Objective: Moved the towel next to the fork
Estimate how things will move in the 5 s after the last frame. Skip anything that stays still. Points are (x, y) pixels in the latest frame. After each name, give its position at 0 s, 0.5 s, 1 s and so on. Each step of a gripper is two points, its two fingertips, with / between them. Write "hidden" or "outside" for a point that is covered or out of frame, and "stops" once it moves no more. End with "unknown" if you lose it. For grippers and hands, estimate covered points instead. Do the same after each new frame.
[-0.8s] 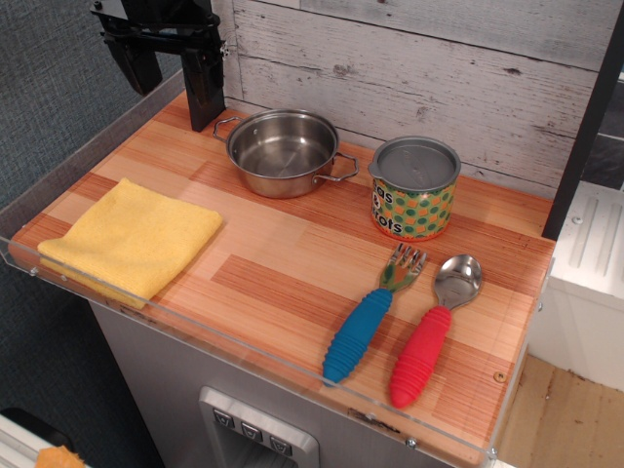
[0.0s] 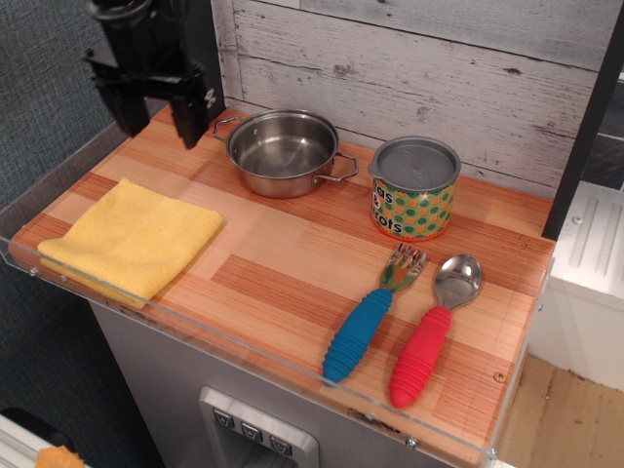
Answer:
yellow folded towel: (133, 241) (133, 241) (133, 241) (137, 243) (154, 251) (200, 268) (238, 276) (248, 280) (257, 283) stops
black robot gripper: (134, 135)/(191, 147) (119, 177)/(151, 188) (111, 229)/(122, 234) (117, 238)/(128, 243) (135, 251)/(145, 255) (180, 267)/(191, 272) (216, 274)/(227, 279) (224, 273)/(235, 277) (231, 272)/(243, 276) (225, 242)/(260, 254) (234, 190)/(289, 207)

